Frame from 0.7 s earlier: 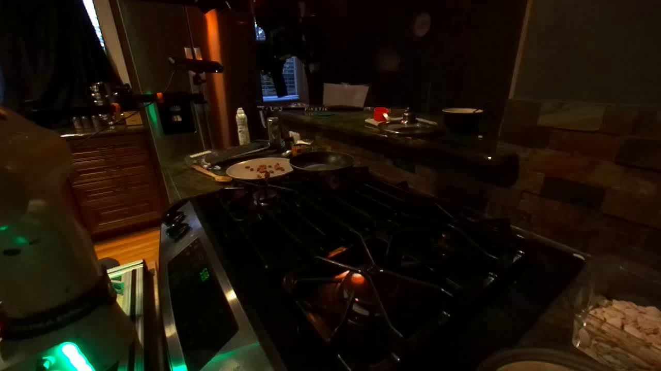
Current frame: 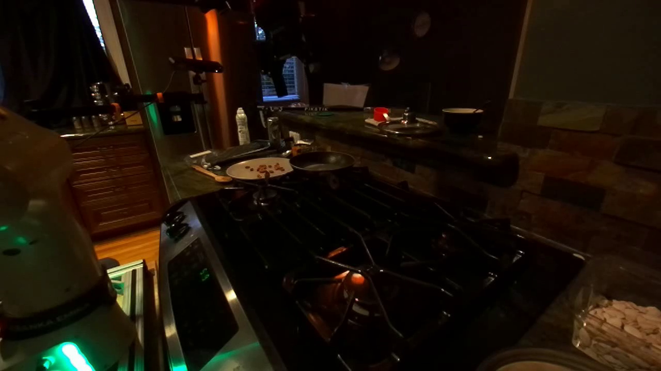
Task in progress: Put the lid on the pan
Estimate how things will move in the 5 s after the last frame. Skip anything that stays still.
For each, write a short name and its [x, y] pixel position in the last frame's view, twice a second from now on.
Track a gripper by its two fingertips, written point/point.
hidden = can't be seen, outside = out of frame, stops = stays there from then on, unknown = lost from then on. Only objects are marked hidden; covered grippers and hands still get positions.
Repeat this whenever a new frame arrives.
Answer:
glass lid with metal knob: [408, 126] [408, 126] [408, 126] [408, 126] [408, 126] [408, 126] [408, 126] [408, 126] [408, 126] [398, 113] [386, 96]
gripper: [316, 88]/[285, 97] [316, 88]/[285, 97] [338, 86]/[306, 94] [374, 87]/[341, 94] [394, 86]/[363, 91] [411, 93]/[381, 95] [416, 109]/[389, 108] [424, 108]/[398, 108] [421, 116]/[400, 116] [414, 118]/[400, 118] [401, 90]/[387, 91]

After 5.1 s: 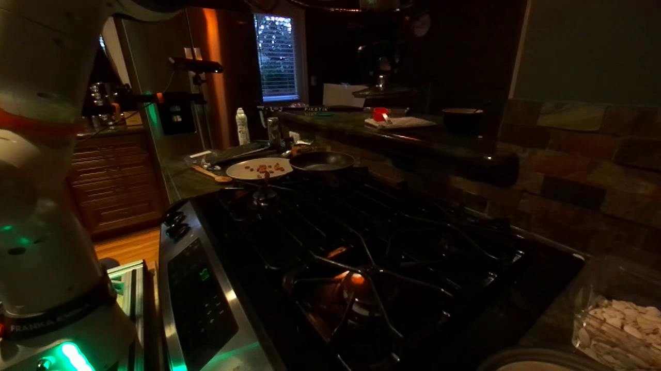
glass lid with metal knob: [382, 92] [325, 84] [278, 91] [265, 99] [276, 110] [295, 123] [313, 136] [316, 146] [318, 153] [319, 157] [321, 159]
gripper: [393, 81]/[378, 83] [334, 70]/[319, 71] [283, 83]/[268, 82] [270, 94]/[257, 93] [280, 99]/[266, 98] [309, 115]/[295, 116] [322, 128]/[308, 129] [327, 137]/[313, 138] [325, 144]/[310, 144] [329, 147]/[315, 147] [330, 150]/[315, 150]

